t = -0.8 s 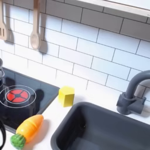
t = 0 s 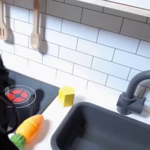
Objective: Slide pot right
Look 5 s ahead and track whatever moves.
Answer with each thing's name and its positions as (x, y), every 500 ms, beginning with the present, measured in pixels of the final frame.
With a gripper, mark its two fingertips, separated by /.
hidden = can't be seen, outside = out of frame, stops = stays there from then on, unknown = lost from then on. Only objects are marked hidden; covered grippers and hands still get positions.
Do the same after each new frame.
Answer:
black robot gripper: outside (10, 149)/(0, 146) (13, 131)/(0, 125) (13, 112)/(0, 106) (11, 95)/(0, 89) (9, 87)/(0, 82) (6, 75)/(0, 71) (4, 69)/(0, 67) (1, 64)/(0, 62) outside outside

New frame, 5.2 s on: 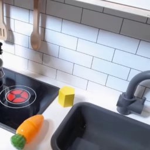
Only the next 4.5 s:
silver metal pot: (1, 71) (1, 71) (1, 71) (1, 71) (1, 72) (2, 73) (3, 77) (5, 83) (9, 89) (13, 96)
black robot gripper: outside outside outside outside outside outside (0, 87)/(0, 84) (5, 93)/(0, 89) (12, 100)/(0, 94) (17, 108)/(0, 100)

